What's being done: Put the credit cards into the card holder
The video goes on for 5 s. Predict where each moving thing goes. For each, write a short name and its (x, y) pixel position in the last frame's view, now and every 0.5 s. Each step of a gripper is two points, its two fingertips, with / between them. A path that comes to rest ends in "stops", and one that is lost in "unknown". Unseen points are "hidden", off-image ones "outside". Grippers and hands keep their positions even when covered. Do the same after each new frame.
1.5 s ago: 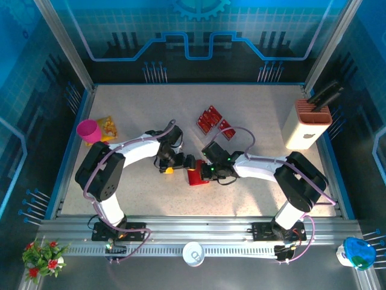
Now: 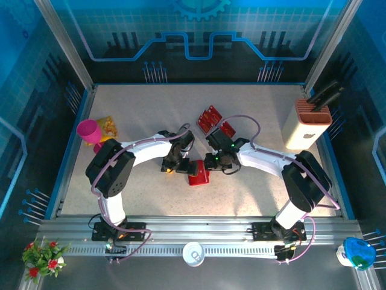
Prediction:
robot's right gripper: (208, 167)/(213, 167) (210, 168)/(211, 167) (210, 167)/(212, 167) (209, 166)/(209, 166) (203, 167)/(203, 167) (201, 169)/(201, 169) stops

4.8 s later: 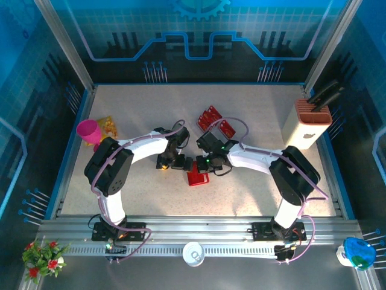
robot's left gripper: (167, 170)/(187, 172) (167, 170)/(187, 172) (167, 169)/(187, 172) (167, 169)/(187, 172) (167, 169)/(187, 172) (168, 169)/(188, 172) (172, 160)/(192, 162) (155, 148)/(176, 148) (116, 145)/(140, 143) (118, 143)/(140, 141) (123, 136)/(143, 135)
robot's right gripper: (200, 170)/(201, 170) (199, 170)/(199, 170) (199, 171)/(199, 171) (199, 172)/(199, 172) (196, 172)/(199, 172) (197, 163)/(203, 164) (210, 165)/(219, 166) (235, 154)/(255, 160) (257, 148)/(279, 155) (262, 140)/(284, 143) (255, 138)/(276, 139)

